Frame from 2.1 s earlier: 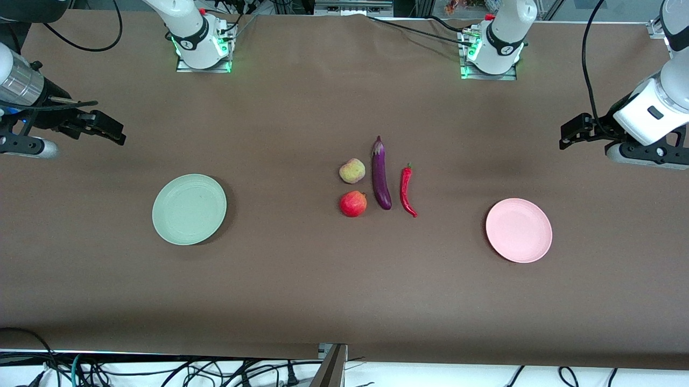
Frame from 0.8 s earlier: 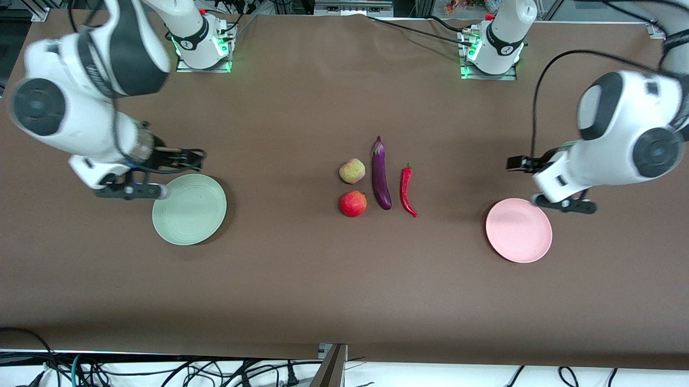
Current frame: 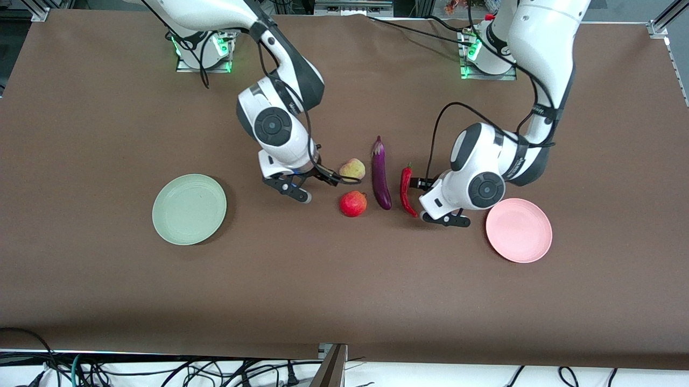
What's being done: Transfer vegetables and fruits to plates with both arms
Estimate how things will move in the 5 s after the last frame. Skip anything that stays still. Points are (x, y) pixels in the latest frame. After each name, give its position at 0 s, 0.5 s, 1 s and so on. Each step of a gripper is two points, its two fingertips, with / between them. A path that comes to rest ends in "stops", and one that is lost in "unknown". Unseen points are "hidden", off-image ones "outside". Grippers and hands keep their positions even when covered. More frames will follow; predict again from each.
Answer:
yellow-green peach: (352, 171) (352, 171) (352, 171) (352, 171) (335, 169) (306, 167) (225, 192) (183, 219) (184, 231) hidden hidden
red chili pepper: (407, 191) (407, 191) (410, 190) (414, 190) hidden hidden (510, 226) stops
robot's left gripper: (416, 184)/(444, 188) (400, 181)/(427, 185) (392, 181)/(416, 185) (403, 181)/(408, 182) (447, 187)/(453, 188) (508, 205)/(513, 208) (517, 216)/(522, 220) (507, 211)/(529, 227) (473, 198)/(498, 216) (460, 194)/(483, 210) (439, 190)/(465, 199)
robot's right gripper: (302, 169)/(329, 182) (329, 160)/(352, 176) (338, 162)/(359, 178) (340, 165)/(359, 180) (344, 167)/(359, 179) (306, 165)/(323, 177) (196, 195)/(217, 201) (168, 215)/(190, 218) (180, 211)/(207, 218) (226, 199)/(251, 214) (302, 196)/(320, 218)

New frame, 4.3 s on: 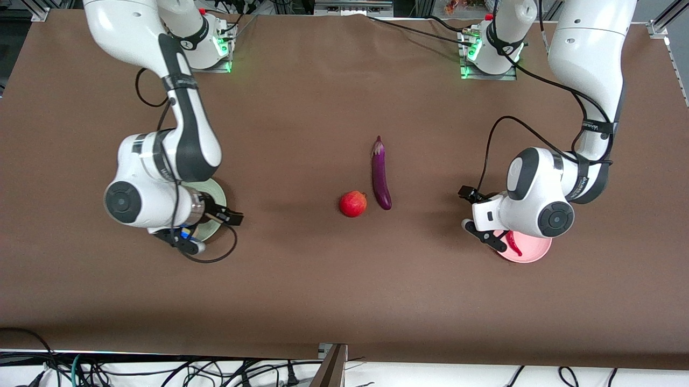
red pomegranate: (353, 203) (353, 203) (353, 203) (329, 204) (292, 205) (254, 205) (214, 204) (196, 203) (202, 207) stops
purple eggplant: (380, 174) (380, 174) (380, 174) (380, 174) (380, 174) (380, 174) (380, 174) (378, 174) (409, 173) (445, 170) hidden
robot's left gripper: (461, 195)/(485, 211) (450, 192)/(475, 203) (426, 188)/(453, 193) (412, 188)/(436, 189) (395, 189)/(418, 189) (373, 184)/(396, 185) (357, 174)/(381, 176) (367, 177)/(380, 179) (386, 178)/(396, 179) (468, 189)/(480, 191) (499, 201)/(510, 203)
robot's right gripper: (210, 204)/(236, 216) (277, 196)/(297, 216) (340, 193)/(355, 215) (348, 195)/(362, 215) (333, 201)/(347, 218) (244, 202)/(265, 215) (189, 201)/(212, 208) (179, 203)/(205, 211) (178, 202)/(208, 210) (140, 156)/(176, 163) (121, 127)/(158, 133)

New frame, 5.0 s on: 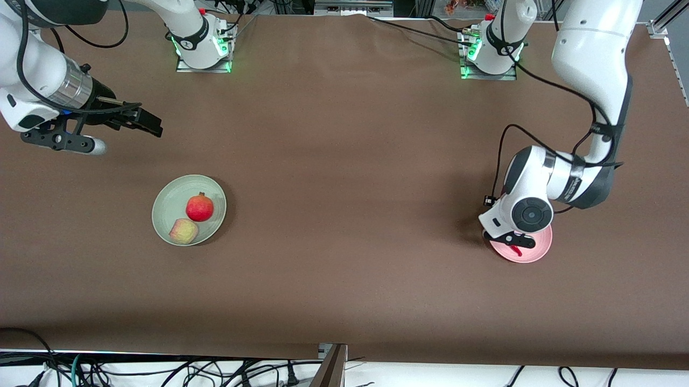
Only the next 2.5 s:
robot's left gripper: (499, 202)/(510, 204) (500, 215)/(512, 216) (492, 215)/(515, 216) (496, 220)/(530, 220) (535, 192)/(577, 189) (555, 154)/(598, 154)
robot's right gripper: (121, 127)/(158, 133) (111, 127)/(148, 133) (102, 126)/(141, 132) (86, 128)/(127, 134) (86, 130)/(126, 138) (85, 131)/(126, 139)

